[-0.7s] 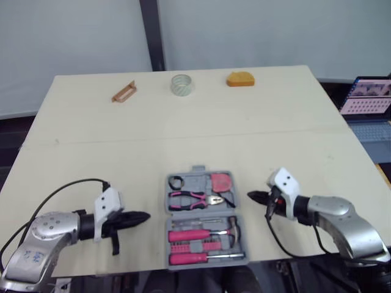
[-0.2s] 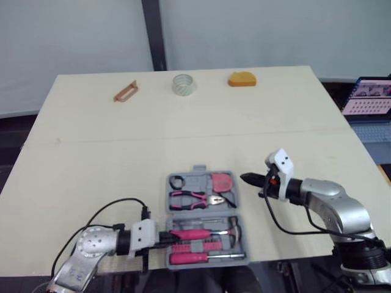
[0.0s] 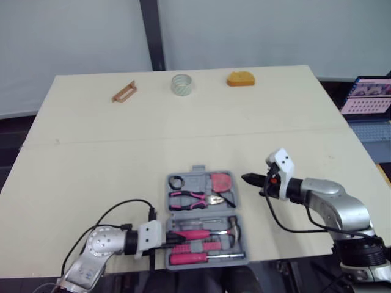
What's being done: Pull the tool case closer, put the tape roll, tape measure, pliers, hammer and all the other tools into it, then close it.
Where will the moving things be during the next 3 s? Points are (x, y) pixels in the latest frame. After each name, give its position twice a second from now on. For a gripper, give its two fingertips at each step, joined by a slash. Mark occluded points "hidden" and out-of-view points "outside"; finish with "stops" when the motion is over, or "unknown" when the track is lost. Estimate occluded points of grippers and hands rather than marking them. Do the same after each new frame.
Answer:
grey tool case: (205, 219) (205, 219) (205, 219) (204, 218) (203, 230) (202, 245) (201, 254)
left gripper: (186, 238)/(184, 240) (188, 246)/(186, 248) (191, 247)/(189, 248) (190, 246)/(188, 248) (167, 240)/(165, 242) (139, 232)/(138, 234) (123, 227)/(121, 230)
right gripper: (241, 176)/(243, 178) (235, 184)/(247, 176) (224, 181)/(232, 183) (216, 176)/(221, 179) (226, 201)/(231, 213) (242, 235)/(246, 258) (251, 255)/(255, 285)

